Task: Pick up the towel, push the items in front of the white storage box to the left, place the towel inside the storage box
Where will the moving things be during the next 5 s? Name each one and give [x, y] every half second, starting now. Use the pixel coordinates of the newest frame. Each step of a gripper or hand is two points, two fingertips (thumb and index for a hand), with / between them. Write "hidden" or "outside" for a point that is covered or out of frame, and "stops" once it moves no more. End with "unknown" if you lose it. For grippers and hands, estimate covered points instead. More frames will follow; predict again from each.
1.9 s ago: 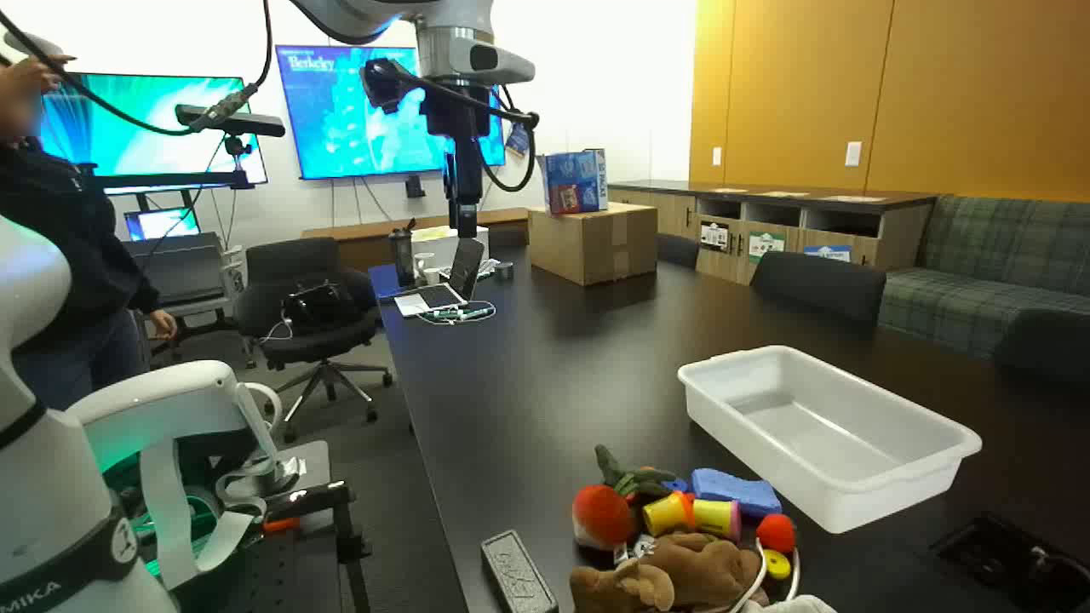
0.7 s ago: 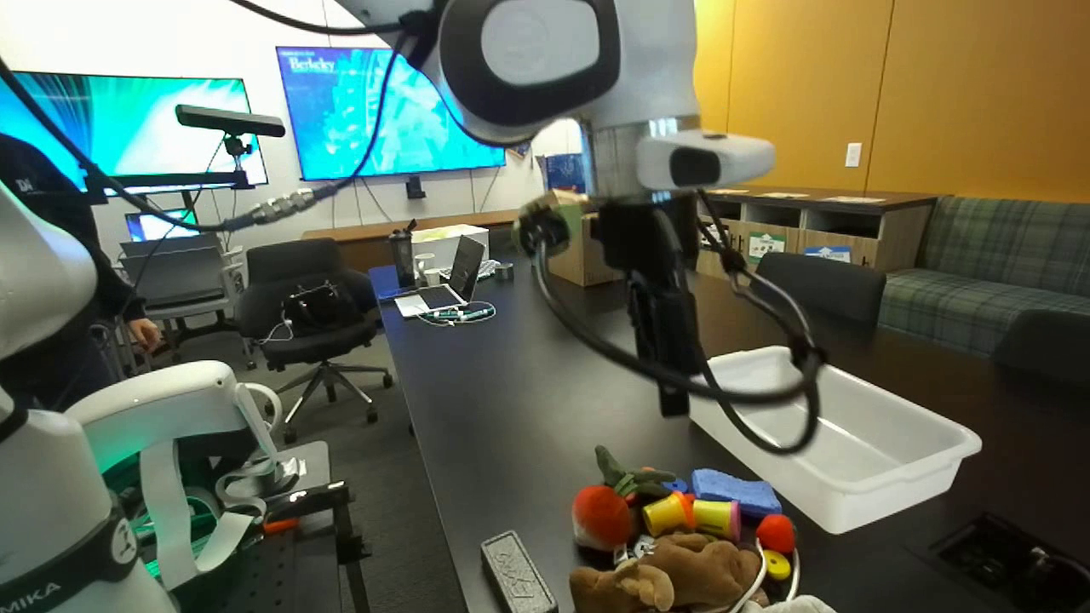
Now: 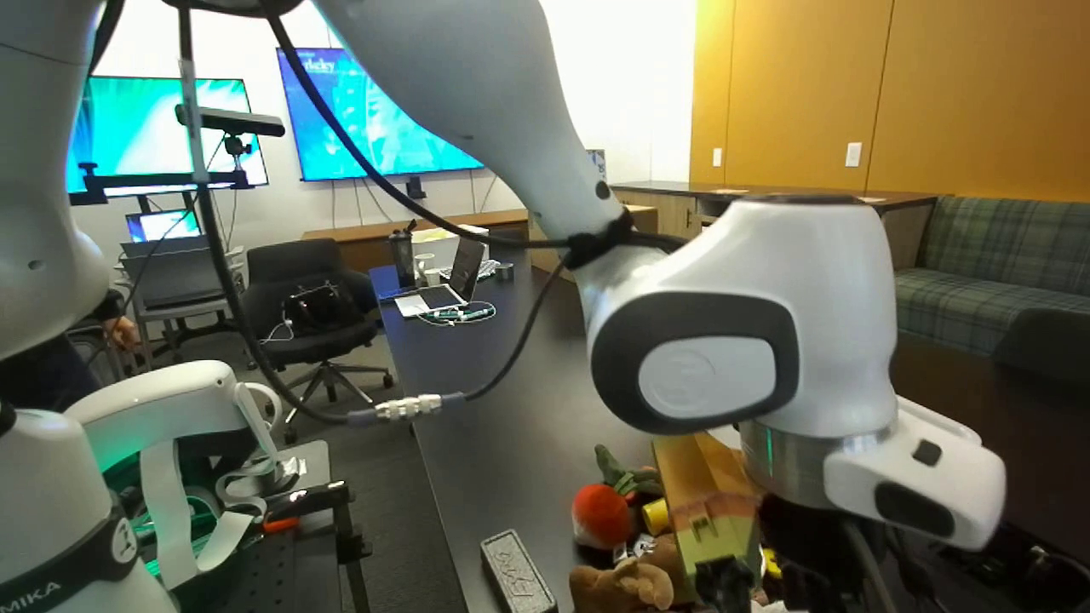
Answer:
white towel: [783, 610] hidden hidden hidden hidden hidden hidden hidden hidden hidden [511, 570]
brown plush animal: [668, 576] [668, 576] [668, 576] [668, 576] [668, 576] [668, 576] [668, 576] [668, 576] [668, 576] [665, 568] [654, 545]
red and green plush radish: [613, 502] [613, 502] [613, 502] [613, 502] [613, 502] [613, 502] [613, 502] [613, 502] [613, 502] [615, 498] [624, 476]
black whiteboard eraser: [518, 576] [518, 576] [518, 576] [518, 576] [518, 576] [518, 576] [518, 576] [516, 573] [502, 543] [484, 511] [470, 497]
black whiteboard eraser: hidden hidden hidden hidden hidden hidden hidden hidden [545, 576] [545, 538] [556, 486]
hand on the right: [135, 330]/[128, 346] [130, 335]/[123, 351] [132, 338]/[127, 355] [130, 343]/[125, 360] [125, 351]/[120, 368] [123, 357]/[118, 374] [129, 356]/[123, 373] [132, 352]/[125, 369] [130, 346]/[124, 363] [129, 342]/[124, 359] [128, 335]/[123, 350]
gripper: outside/[799, 608] outside outside outside outside outside outside outside outside outside [505, 558]/[499, 552]

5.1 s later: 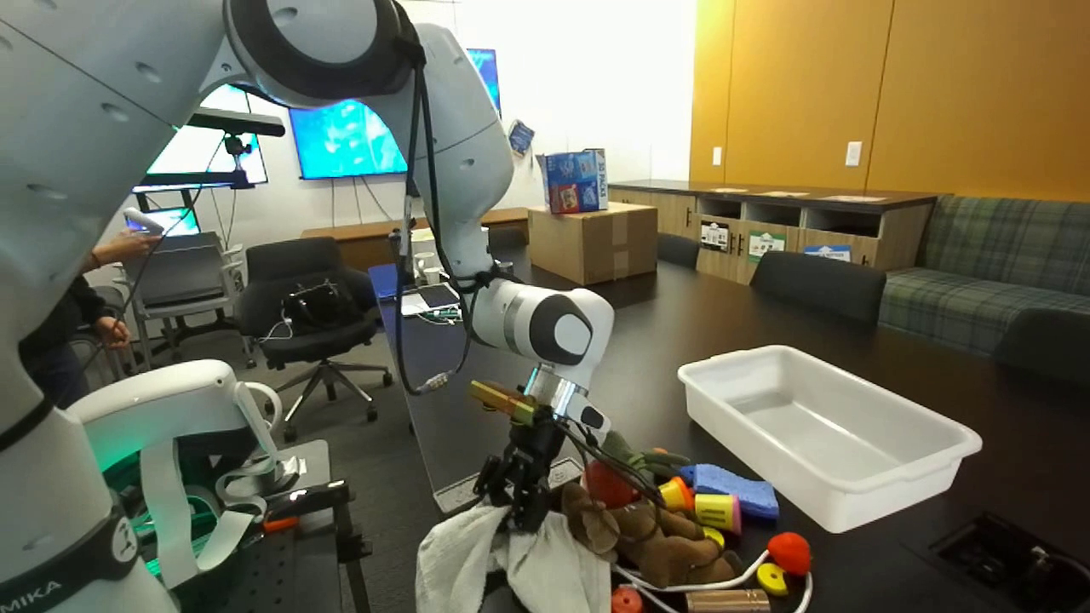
white towel: [511, 570] [477, 502] [479, 472] [546, 495] [613, 519] [634, 544] [656, 568] [665, 579] [625, 536] [584, 492] [533, 443]
brown plush animal: [652, 541] [649, 540] [649, 540] [649, 540] [649, 540] [639, 534] [628, 528] [612, 513] [574, 466] [537, 420] [518, 387]
red and green plush radish: [625, 473] [625, 473] [625, 473] [625, 473] [625, 473] [624, 473] [623, 473] [618, 468] [603, 440] [587, 412] [579, 392]
yellow tub with purple lid: [717, 513] [717, 513] [717, 513] [717, 513] [717, 513] hidden hidden hidden hidden [688, 470] [688, 470]
yellow tub with orange lid: [669, 497] [669, 497] [669, 497] [669, 497] [669, 497] [669, 495] [669, 494] [665, 487] [645, 463] [625, 439] [593, 414]
red ball with white cord: [775, 562] [775, 562] [775, 562] [775, 562] [775, 562] [777, 561] [780, 561] [769, 549] [707, 492] [646, 438] [605, 426]
black whiteboard eraser: [468, 495] [460, 445] [467, 433] [467, 433] [467, 433] [467, 433] [467, 433] [466, 432] [462, 428] stops
black whiteboard eraser: [557, 479] [549, 459] [555, 455] [555, 455] [555, 455] [555, 455] [555, 455] [552, 450] [535, 428] [518, 405] [501, 373]
hand on the left: [143, 233]/[160, 240] [158, 203]/[175, 209] outside outside outside outside outside outside outside [169, 245]/[187, 248] [172, 216]/[189, 218]
gripper: [499, 545]/[494, 540] [478, 465]/[474, 461] [494, 427]/[489, 424] [538, 422]/[532, 416] [621, 440]/[615, 432] [750, 507]/[743, 498] outside outside outside/[680, 608] [603, 521]/[601, 518] [552, 466]/[551, 463]

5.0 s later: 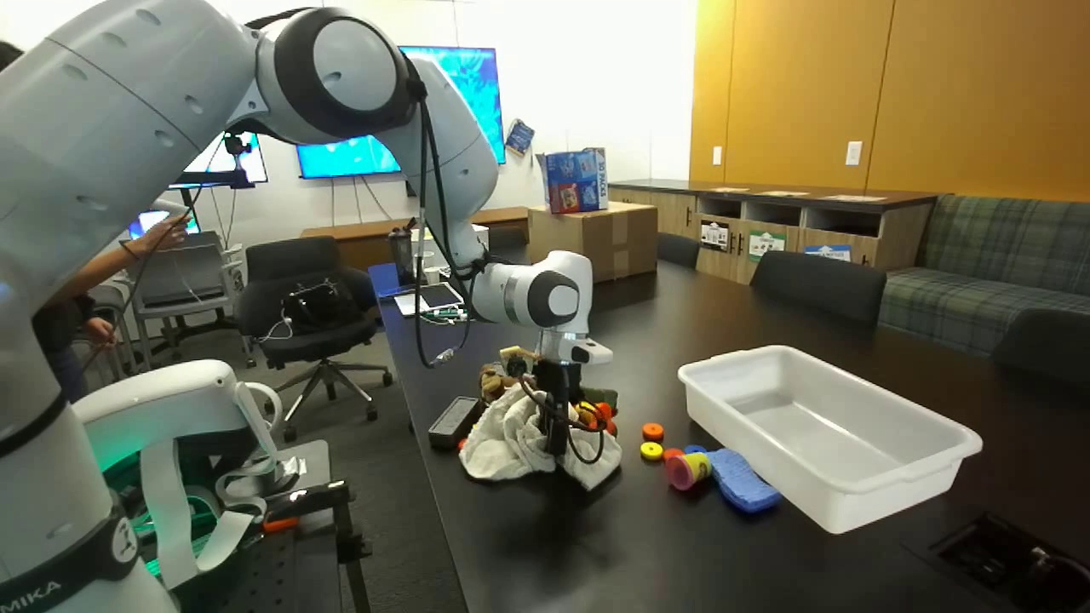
white towel: [533, 443] [531, 432] [559, 456] [635, 504] [702, 548] [720, 560] [714, 552] [696, 522] [667, 488] [624, 447] [603, 427]
blue sponge: [739, 479] [739, 479] [739, 479] hidden [739, 479] [736, 476] [727, 467] [709, 445] [684, 422] [667, 396] [663, 392]
red and green plush radish: [579, 392] [574, 380] [573, 377] [572, 376] stops
yellow tub with purple lid: [688, 470] [688, 470] [688, 470] hidden [688, 470] [688, 470] [686, 467] [677, 455] [641, 429] [599, 397] hidden
yellow tub with orange lid: [593, 414] [589, 407] hidden [589, 407] [589, 407] [589, 407] [589, 407] [589, 407] [588, 407] [581, 403] [559, 394]
red ball with white cord: [605, 426] [600, 426] hidden [599, 448] [599, 448] [599, 448] [599, 448] [599, 448] [594, 446] [566, 443] [553, 440]
hand on the left: [172, 216]/[189, 218] outside outside [85, 211]/[94, 218] [107, 244]/[119, 251] [120, 282]/[135, 290] [144, 283]/[160, 288] [179, 273]/[198, 277] [212, 258]/[228, 263] [227, 243]/[240, 247] outside
hand on the right: [112, 332]/[107, 346] [125, 337]/[120, 352] [130, 341]/[124, 356] [126, 342]/[121, 358] [114, 341]/[109, 357] [103, 341]/[97, 356] [104, 343]/[97, 358] [99, 346]/[92, 361] outside [93, 339]/[86, 353] [107, 339]/[101, 353]
gripper: [552, 466]/[551, 463] [555, 434]/[553, 431] [575, 419]/[572, 414] [659, 454]/[656, 448] [760, 511]/[758, 503] [809, 591]/[808, 583] [814, 599]/[817, 592] [775, 543]/[777, 537] [735, 497]/[737, 492] [666, 443]/[667, 439] [603, 407]/[604, 403]

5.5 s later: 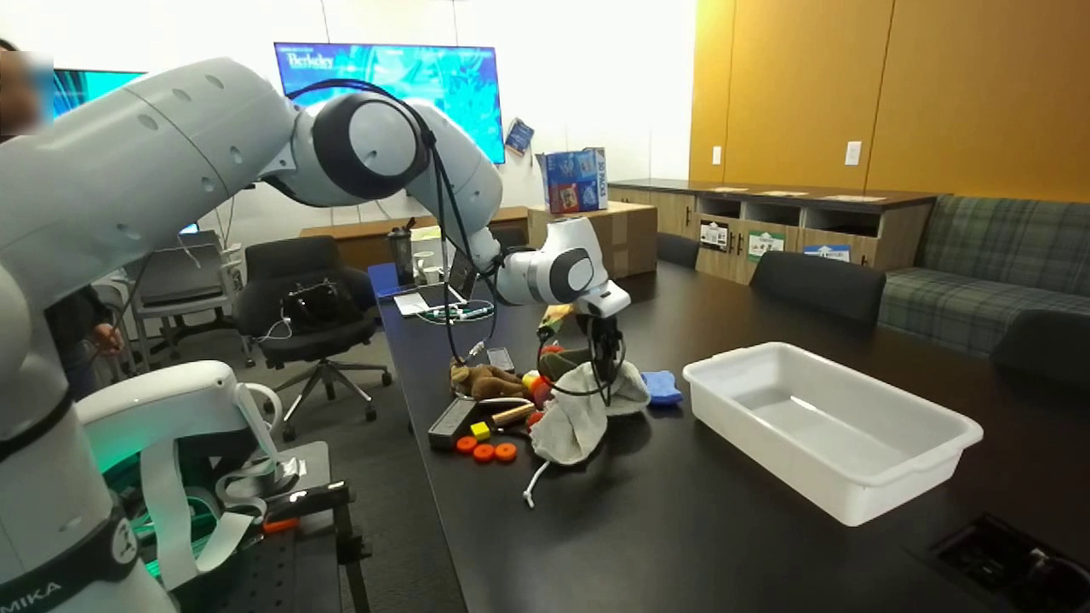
white towel: [584, 409] [611, 425] [647, 468] [640, 561] [584, 548] [535, 511] [501, 468] [482, 433] [476, 405] [487, 383] [517, 368]
brown plush animal: [485, 381] [485, 381] [485, 381] [485, 381] [485, 381] [485, 381] [489, 379] [495, 373] [498, 366] stops
red ball with white cord: [540, 438] [540, 438] [540, 438] [540, 438] [540, 438] [541, 435] [542, 430] [539, 424] [539, 420] stops
black whiteboard eraser: [455, 424] [455, 424] [455, 424] [455, 424] [455, 424] [455, 424] [450, 423] [436, 412] [424, 403] stops
hand on the left: outside outside outside outside [116, 218]/[135, 221] [143, 221]/[161, 225] [185, 222]/[202, 225] [211, 213]/[226, 216] [202, 194]/[217, 197] [180, 153]/[193, 157] [148, 120]/[162, 125]
hand on the right: [121, 339]/[116, 354] [136, 337]/[131, 353] [138, 341]/[133, 356] [138, 342]/[132, 357] [131, 339]/[125, 354] [123, 337]/[118, 352] [122, 332]/[117, 347] [123, 326]/[118, 341] [129, 322]/[124, 336] [141, 321]/[134, 336] [145, 323]/[138, 338]
gripper: [615, 381]/[615, 377] [652, 385]/[651, 380] [690, 427]/[690, 421] [666, 544]/[666, 535] [551, 538]/[550, 531] [492, 488]/[489, 484] [474, 453]/[471, 450] [468, 419]/[465, 416] [474, 385]/[472, 382] [494, 353]/[492, 351] [539, 318]/[538, 315]

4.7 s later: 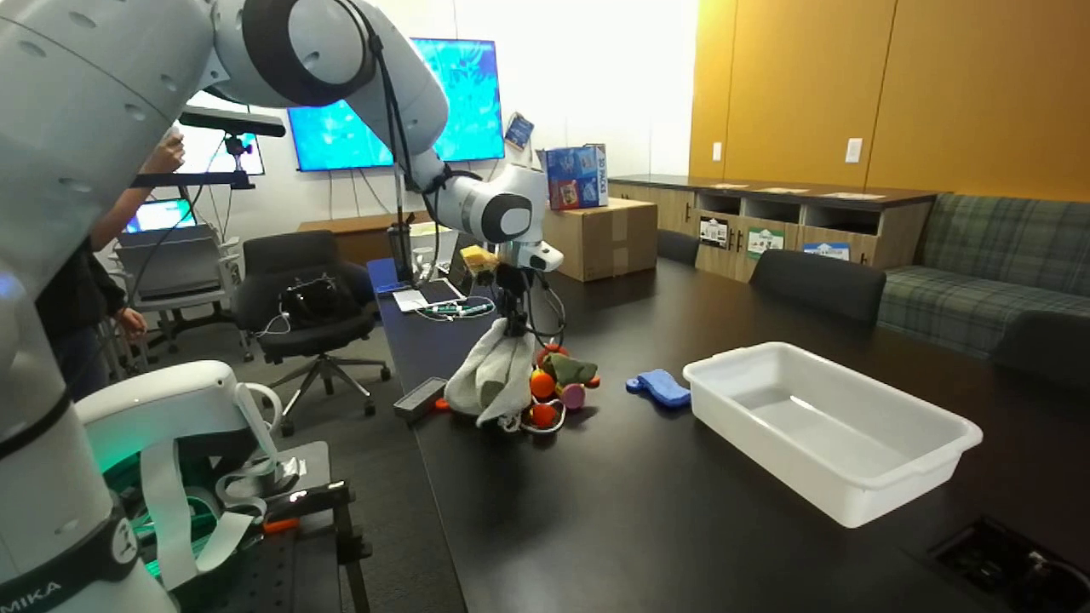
white towel: [494, 376] [527, 364] [538, 366] [478, 392] [398, 440] [356, 459] [347, 454] [358, 445] [381, 431] [406, 417] [461, 392]
hand on the left: [172, 134]/[184, 140] [134, 114]/[149, 119] [78, 109]/[92, 118] outside [48, 167]/[66, 174] [70, 184]/[87, 191] [107, 195]/[124, 201] [142, 193]/[159, 198] [173, 193]/[189, 198] [205, 194]/[220, 197] [227, 178]/[242, 183]
hand on the right: [145, 322]/[138, 337] [145, 323]/[139, 339] [152, 318]/[146, 334] [109, 323]/[103, 339] [85, 327]/[80, 342] [86, 326]/[81, 341] [90, 324]/[85, 340] [97, 322]/[92, 337] [107, 319]/[101, 334] [116, 317]/[111, 330] [126, 318]/[120, 333]
gripper: [510, 341]/[508, 338] [547, 310]/[545, 307] [535, 315]/[532, 311] [473, 334]/[469, 329] [381, 380]/[377, 374] [329, 412]/[325, 407] [316, 412]/[312, 408] [337, 396]/[335, 392] [359, 385]/[358, 381] [437, 377]/[435, 373] [510, 360]/[509, 356]

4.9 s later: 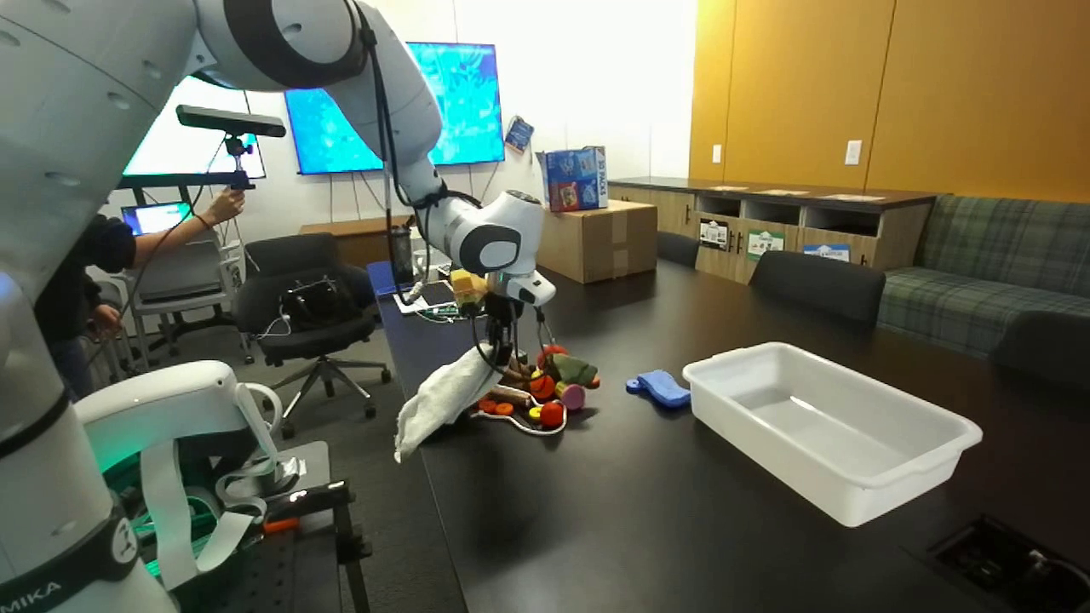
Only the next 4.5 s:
white towel: [450, 395] [494, 383] [572, 347] [643, 323] [708, 310] [744, 346] [758, 407] stops
hand on the left: [230, 189]/[244, 194] [223, 150]/[238, 155] [242, 129]/[257, 134] [277, 142]/[292, 147] [303, 152]/[317, 157] outside outside outside outside outside
hand on the right: [119, 318]/[114, 332] [144, 318]/[139, 334] [179, 315]/[174, 330] [215, 311]/[210, 327] [245, 308]/[240, 325] [253, 307]/[248, 324] [254, 311]/[248, 327] [241, 315]/[234, 332] [189, 324]/[182, 341] [165, 328]/[158, 345]
gripper: [495, 366]/[494, 362] [541, 335]/[539, 331] [607, 292]/[605, 288] [671, 251]/[671, 248] [722, 251]/[723, 248] [775, 296]/[779, 292] [744, 345]/[756, 333] [716, 321]/[716, 304] [719, 312]/[699, 293] [707, 321]/[677, 298]

